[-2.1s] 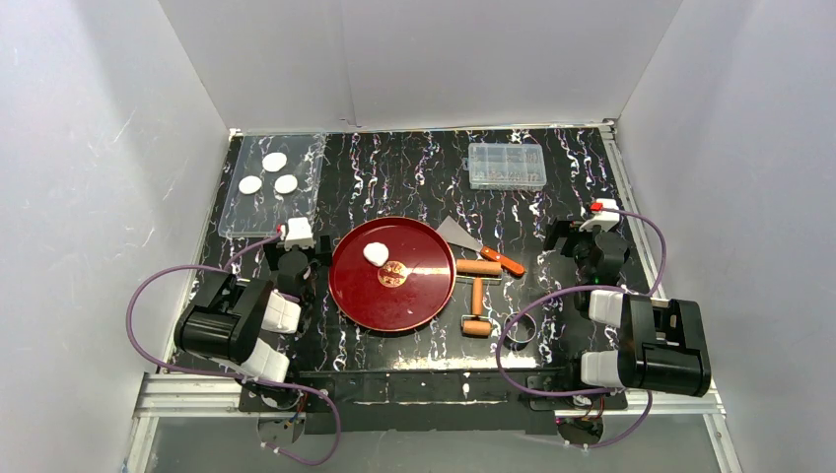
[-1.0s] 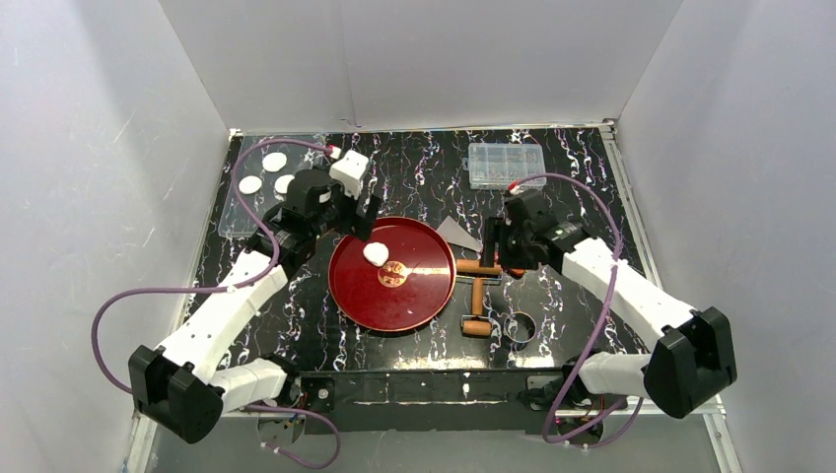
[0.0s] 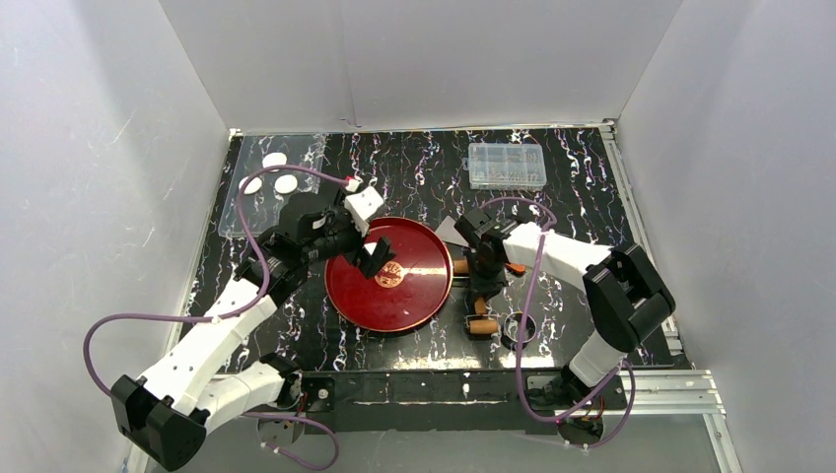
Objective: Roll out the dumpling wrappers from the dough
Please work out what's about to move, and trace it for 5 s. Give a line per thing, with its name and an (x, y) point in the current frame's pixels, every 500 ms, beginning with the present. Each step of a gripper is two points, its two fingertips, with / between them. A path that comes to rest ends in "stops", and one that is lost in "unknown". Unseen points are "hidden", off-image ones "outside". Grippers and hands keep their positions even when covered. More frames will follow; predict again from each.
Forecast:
wooden double-ended roller: (479, 295) (465, 283) (449, 273) (447, 262) (447, 254) (444, 252) (441, 255) (440, 257) (440, 261) stops
left gripper: (371, 278)/(354, 263) (398, 276)/(385, 261) (430, 268)/(421, 255) (442, 262)/(436, 249) (443, 258)/(441, 245) (440, 259)/(441, 246) (437, 261)/(440, 248) (436, 264)/(440, 251) (434, 271)/(438, 257) (432, 278)/(435, 262) (421, 283)/(421, 265)
right gripper: (473, 295)/(486, 294) (460, 285)/(472, 284) (446, 277)/(458, 275) (444, 268)/(456, 264) (447, 260)/(460, 256) (454, 261)/(473, 261) (470, 272)/(499, 278) (485, 257)/(482, 299) (465, 263)/(465, 293) (446, 268)/(447, 286) (443, 262)/(448, 277)

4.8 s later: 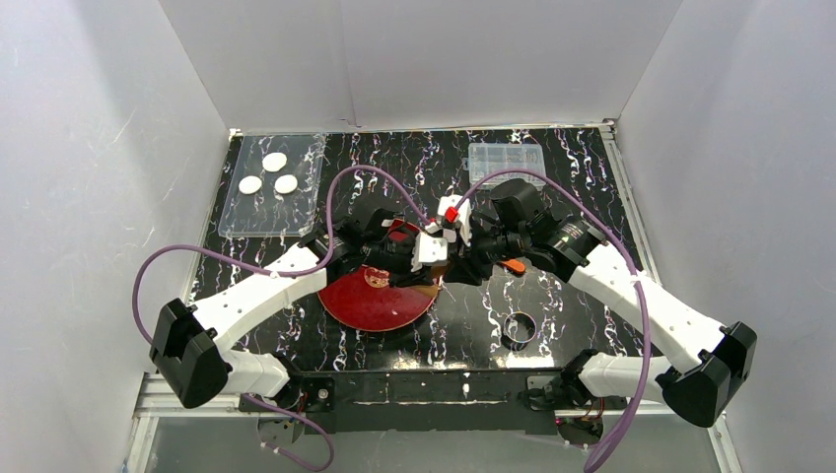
wooden double-ended roller: (438, 265) (437, 263) (433, 257) (419, 244) (412, 244) (411, 244) (411, 244) (412, 244) (413, 242) (420, 216) (402, 216)
left gripper: (428, 281)/(431, 264) (406, 287)/(401, 268) (384, 281)/(370, 264) (384, 282)/(374, 265) (403, 258)/(395, 246) (404, 256)/(396, 244) (403, 256)/(396, 244) (402, 260)/(394, 247) (392, 278)/(380, 260) (374, 254)/(353, 245) (346, 257)/(327, 253)
right gripper: (445, 264)/(448, 281) (438, 259)/(447, 270) (432, 252)/(443, 258) (422, 235)/(431, 241) (427, 230)/(436, 237) (427, 227)/(438, 231) (427, 226)/(439, 232) (426, 227)/(436, 234) (426, 228)/(436, 235) (422, 208)/(431, 215) (406, 204)/(415, 211)

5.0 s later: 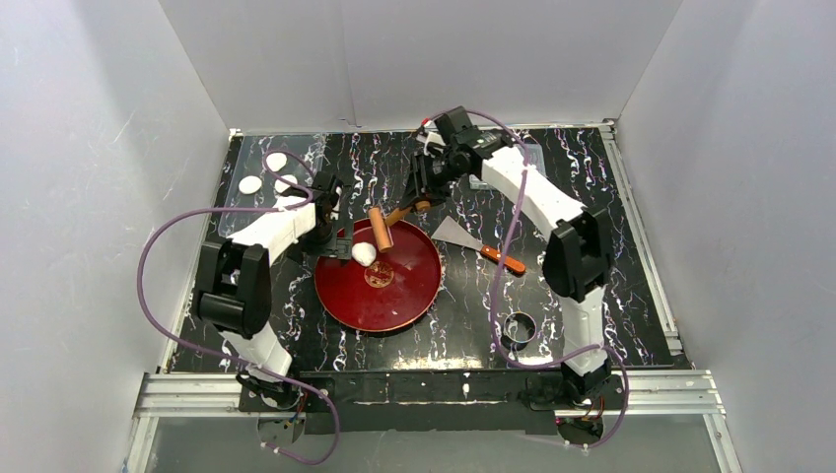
round red plate: (378, 274) (381, 274) (392, 269) (395, 270) (396, 270) (396, 270) (396, 272) (398, 273) (399, 274) (402, 277) (404, 279)
white dough lump: (363, 255) (367, 253) (376, 250) (378, 250) (379, 250) (379, 250) (376, 251) (385, 250) (389, 250) (398, 255) (403, 258)
wooden double-ended roller: (401, 216) (391, 224) (397, 228) (396, 231) (397, 231) (393, 234) (386, 237) (383, 236) (393, 215) (400, 230) (415, 236)
right gripper: (405, 204)/(414, 210) (399, 212)/(408, 219) (402, 216)/(411, 222) (402, 218)/(411, 225) (402, 218)/(411, 225) (396, 222)/(405, 227) (391, 226)/(400, 231) (385, 224)/(395, 229) (396, 205)/(406, 210) (405, 220)/(415, 226) (421, 225)/(430, 231)

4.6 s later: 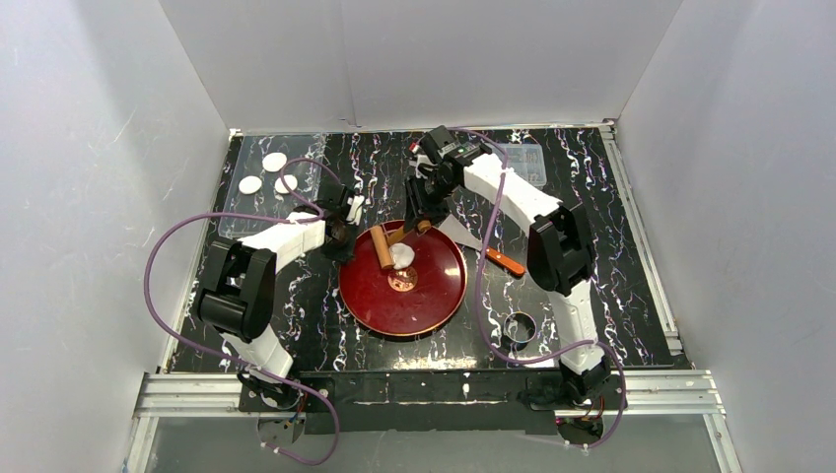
wooden double-ended roller: (401, 235) (420, 237) (431, 237) (428, 236) (428, 235) (433, 233) (430, 235) (430, 235) (429, 241) (424, 247) (420, 250)
left gripper: (347, 260)/(337, 259) (351, 258)/(339, 258) (353, 257)/(342, 257) (356, 257)/(344, 257) (359, 260)/(347, 257) (371, 269)/(355, 259) (407, 251)/(391, 255) (425, 245)/(413, 245) (425, 249)/(412, 249) (420, 257)/(407, 255) (415, 261)/(402, 259)
right gripper: (408, 226)/(417, 231) (425, 225)/(435, 231) (437, 225)/(446, 231) (433, 224)/(443, 230) (432, 223)/(441, 229) (436, 221)/(445, 228) (432, 222)/(441, 229) (432, 221)/(441, 227) (431, 225)/(441, 232) (427, 230)/(437, 237) (424, 232)/(434, 239)

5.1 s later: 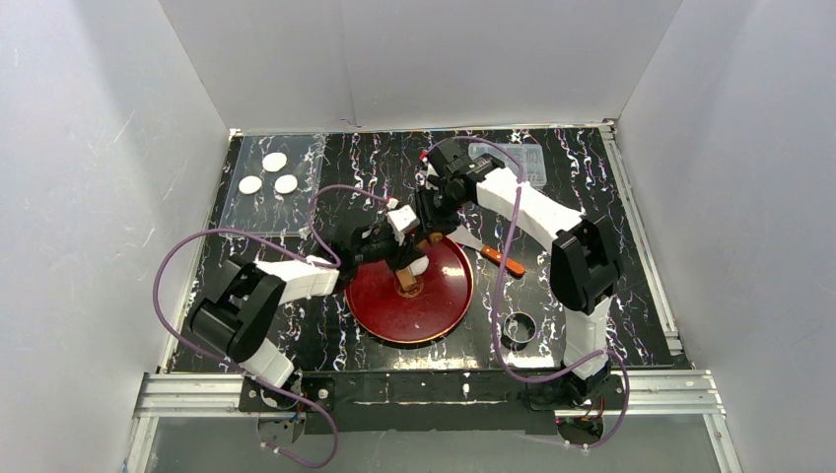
round red plate: (409, 285) (406, 286) (403, 288) (400, 290) (397, 291) (392, 294) (389, 297) (388, 298) stops
white dough lump: (417, 263) (411, 263) (407, 264) (405, 265) (401, 267) (397, 271) (396, 274) (396, 274) (395, 275) stops
wooden double-ended roller: (419, 251) (431, 245) (439, 239) (437, 233) (427, 247) (420, 253) (410, 261) (402, 262) (408, 257) (413, 257) (405, 266)
left gripper: (414, 263)/(401, 260) (426, 256)/(413, 255) (433, 249)/(420, 248) (430, 242)/(417, 242) (421, 256)/(408, 255) (416, 264)/(403, 262) (405, 274)/(393, 270) (397, 276)/(385, 271) (402, 268)/(390, 265) (408, 268)/(396, 264) (400, 278)/(388, 273)
right gripper: (423, 233)/(434, 239) (433, 229)/(443, 235) (439, 224)/(449, 230) (437, 217)/(447, 223) (431, 230)/(441, 236) (424, 236)/(434, 243) (414, 245)/(424, 251) (406, 245)/(417, 250) (411, 237)/(421, 243) (416, 239)/(426, 245) (407, 248)/(418, 254)

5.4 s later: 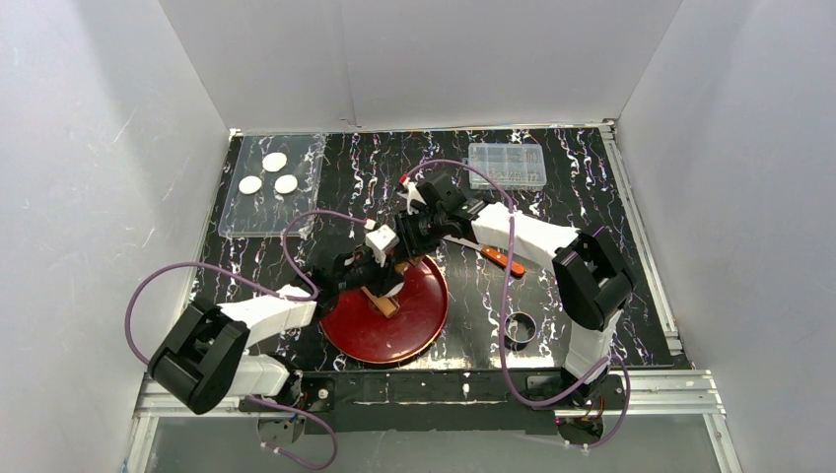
wooden double-ended roller: (398, 272) (403, 257) (411, 251) (406, 258) (396, 265) (398, 258) (403, 255) (401, 263) (398, 269) (391, 277) (403, 254)
left gripper: (395, 285)/(383, 280) (398, 270)/(386, 266) (405, 264)/(394, 261) (401, 271)/(389, 267) (392, 279)/(379, 274) (393, 274)/(381, 269) (397, 271)/(385, 266) (397, 276)/(385, 271) (395, 282)/(383, 276) (390, 289)/(377, 284) (400, 267)/(388, 262)
right gripper: (401, 255)/(411, 260) (403, 240)/(414, 245) (411, 234)/(421, 240) (406, 241)/(416, 246) (394, 249)/(405, 254) (395, 243)/(406, 248) (400, 239)/(411, 244) (401, 245)/(411, 250) (397, 250)/(408, 256) (394, 258)/(404, 263) (406, 237)/(417, 242)

